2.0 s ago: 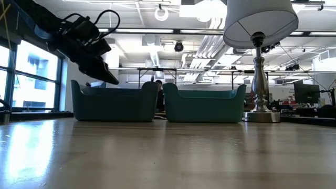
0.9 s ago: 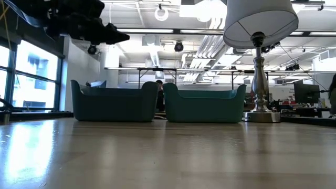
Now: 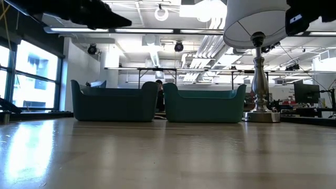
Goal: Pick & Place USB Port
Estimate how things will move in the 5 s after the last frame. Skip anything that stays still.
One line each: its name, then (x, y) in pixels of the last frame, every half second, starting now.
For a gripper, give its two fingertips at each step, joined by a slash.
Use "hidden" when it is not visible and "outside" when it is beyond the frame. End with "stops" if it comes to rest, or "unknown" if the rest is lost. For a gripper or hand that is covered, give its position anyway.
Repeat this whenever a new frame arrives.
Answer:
robot's left gripper: (131, 23)/(131, 23) (124, 21)/(124, 21) (123, 23)/(123, 23) (121, 28)/(121, 28) (116, 29)/(116, 29) (84, 13)/(84, 13) (71, 23)/(71, 23) (61, 21)/(61, 21) (64, 24)/(64, 24) (75, 37)/(75, 37) (75, 37)/(75, 37)
robot's right gripper: outside (279, 21)/(279, 21) (271, 33)/(271, 33) (264, 43)/(264, 43) (262, 51)/(262, 51) stops

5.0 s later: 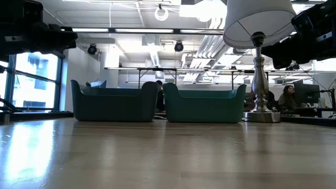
robot's left gripper: (75, 37)/(75, 37) (79, 39)/(79, 39) (76, 37)/(76, 37) (75, 36)/(75, 36) (69, 31)/(69, 31) (52, 21)/(52, 21) stops

